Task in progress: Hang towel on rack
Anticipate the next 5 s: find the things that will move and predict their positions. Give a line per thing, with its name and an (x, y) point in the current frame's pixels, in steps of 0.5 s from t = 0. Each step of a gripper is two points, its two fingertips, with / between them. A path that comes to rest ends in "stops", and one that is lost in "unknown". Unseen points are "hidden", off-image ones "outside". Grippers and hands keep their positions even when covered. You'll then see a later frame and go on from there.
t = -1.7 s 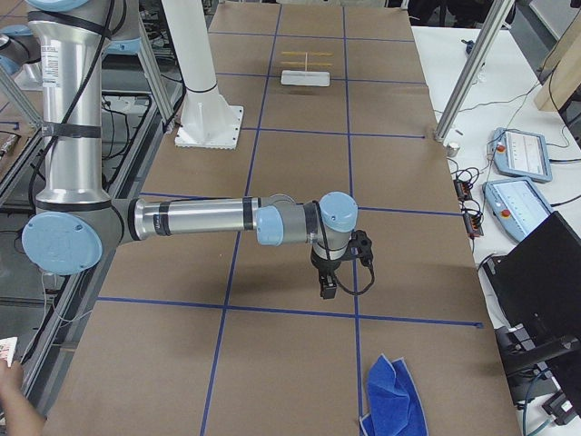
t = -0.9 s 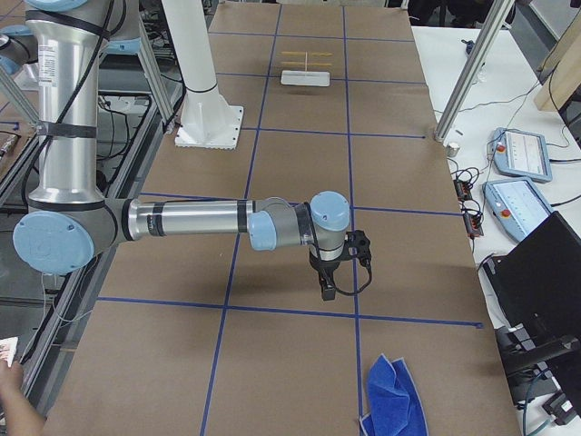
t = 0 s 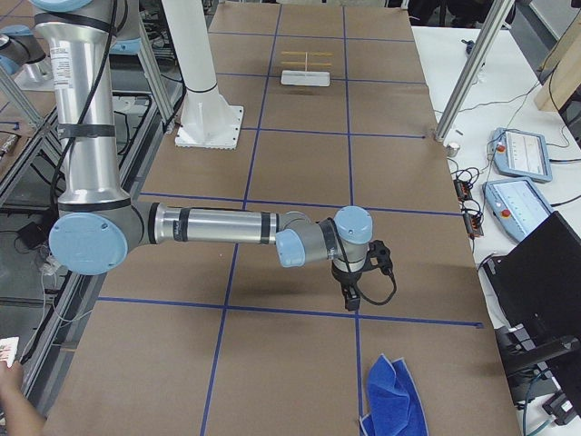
blue and grey towel: (394, 404) (394, 404) (394, 404) (394, 404) (394, 404) (395, 401) (396, 398) (396, 391) (389, 301) (381, 211) (375, 130)
robot's left gripper: outside/(323, 2) outside/(324, 3) outside/(325, 3) outside/(325, 3) outside/(325, 3) outside/(325, 3) outside/(326, 3) outside/(326, 3) outside/(339, 2) (343, 11)/(353, 13) (341, 34)/(356, 33)
robot's right gripper: (340, 279)/(349, 307) (368, 307)/(378, 335) (385, 329)/(394, 357) (386, 347)/(393, 374) (386, 349)/(391, 374) (382, 359)/(385, 377) (383, 370)/(383, 371) (406, 347)/(406, 348) (404, 253)/(404, 253) (388, 158)/(387, 158) (375, 102)/(375, 102)

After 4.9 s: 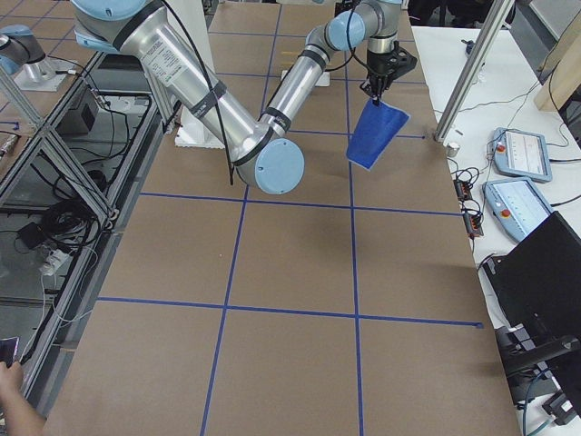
blue and grey towel: (375, 133) (373, 113) (371, 92) (365, 84) (361, 79) (361, 79) (353, 80) (338, 83) (321, 78) (311, 67) (307, 52)
robot's left gripper: (341, 31)/(355, 31) (342, 53)/(362, 49) (344, 60)/(366, 53) (344, 64)/(366, 57) (339, 68)/(361, 61) (339, 70)/(357, 65) (348, 69)/(348, 69) (342, 69)/(342, 69) (321, 62)/(322, 62) (306, 47)/(306, 47) (311, 35)/(311, 35)
robot's right gripper: (376, 107)/(376, 107) (368, 80)/(368, 81) (369, 64)/(369, 64) (362, 53)/(362, 53) (356, 49)/(356, 50) (355, 48)/(354, 49) (354, 51)/(353, 52) (356, 53)/(343, 66) (355, 82)/(340, 100) (356, 106)/(344, 124) (356, 109)/(344, 127)

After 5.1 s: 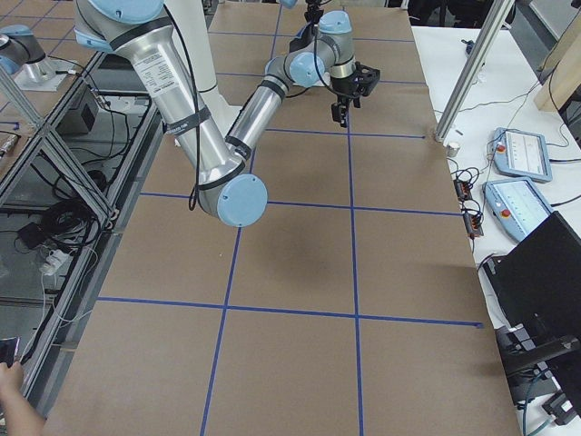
blue and grey towel: (306, 49) (307, 47) (308, 48) (310, 53) (311, 58) (313, 61) stops
robot's left gripper: (312, 34)/(312, 34) (316, 30)/(316, 30) (316, 30)/(317, 30) (316, 32)/(317, 32) (315, 33)/(318, 32) (313, 29)/(324, 27) (329, 10)/(337, 8) outside outside outside outside
robot's right gripper: (357, 109)/(344, 127) (356, 120)/(345, 138) (352, 143)/(344, 161) (346, 171)/(342, 192) (346, 190)/(344, 214) (347, 193)/(346, 218) (347, 204)/(346, 230) (339, 230)/(342, 259) (331, 249)/(337, 279) (332, 247)/(337, 277) (332, 244)/(337, 274)

